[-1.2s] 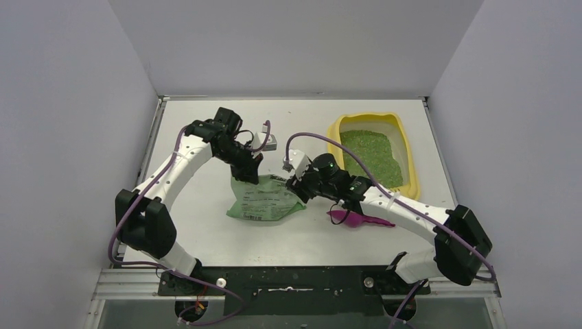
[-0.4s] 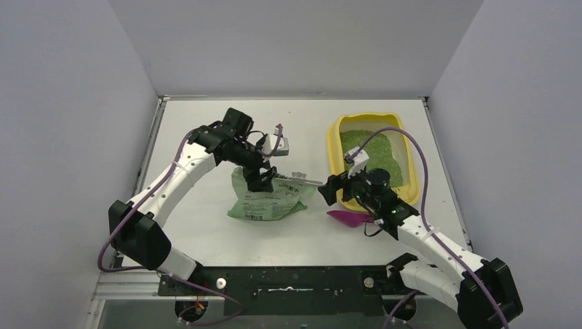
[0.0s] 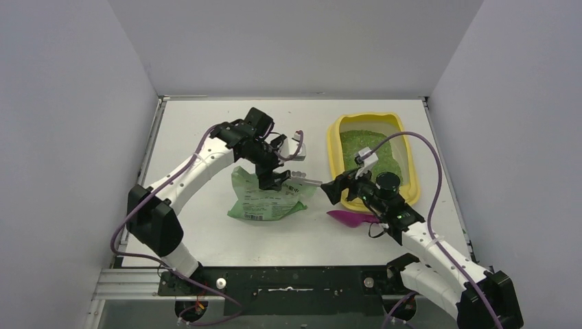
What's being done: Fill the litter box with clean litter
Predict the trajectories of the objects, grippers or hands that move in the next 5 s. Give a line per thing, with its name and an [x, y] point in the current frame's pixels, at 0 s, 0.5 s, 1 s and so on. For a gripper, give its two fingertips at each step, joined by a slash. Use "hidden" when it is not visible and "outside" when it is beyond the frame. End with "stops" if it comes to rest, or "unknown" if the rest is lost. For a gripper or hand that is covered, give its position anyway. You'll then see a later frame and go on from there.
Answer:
robot's left gripper: [279, 166]/[281, 189] [294, 165]/[294, 189] [301, 173]/[300, 184] [300, 177]/[300, 183] [296, 175]/[295, 180] [291, 173]/[291, 178] [289, 171]/[289, 176] [287, 171]/[287, 176] [286, 170]/[285, 175] stops
robot's right gripper: [322, 184]/[344, 172] [322, 195]/[341, 182] [319, 195]/[337, 180] [312, 197]/[326, 178] [304, 189]/[315, 171] [301, 193]/[312, 175] [299, 188]/[311, 169] [296, 183]/[303, 169] [299, 179]/[301, 176] stops

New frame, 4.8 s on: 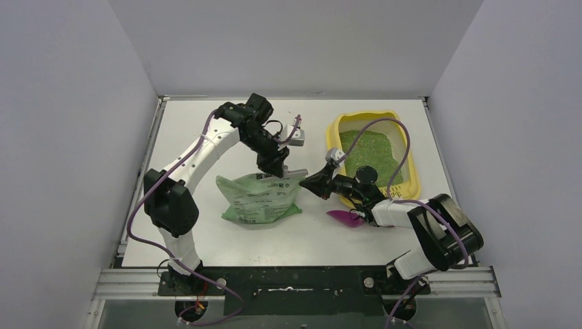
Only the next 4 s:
robot's left gripper: [283, 171]/[283, 176] [282, 170]/[282, 180] [284, 169]/[284, 174] [283, 172]/[283, 175] [281, 175]/[281, 177] [274, 174]/[274, 177] [269, 162]/[272, 185] [240, 148]/[259, 171] [203, 160]/[233, 169]
robot's right gripper: [300, 181]/[301, 179] [299, 182]/[300, 180] [299, 182]/[299, 181] [300, 183]/[300, 182] [300, 185]/[301, 183] [300, 183]/[307, 170] [313, 184]/[329, 164] [320, 180]/[343, 163] [335, 152]/[365, 148]

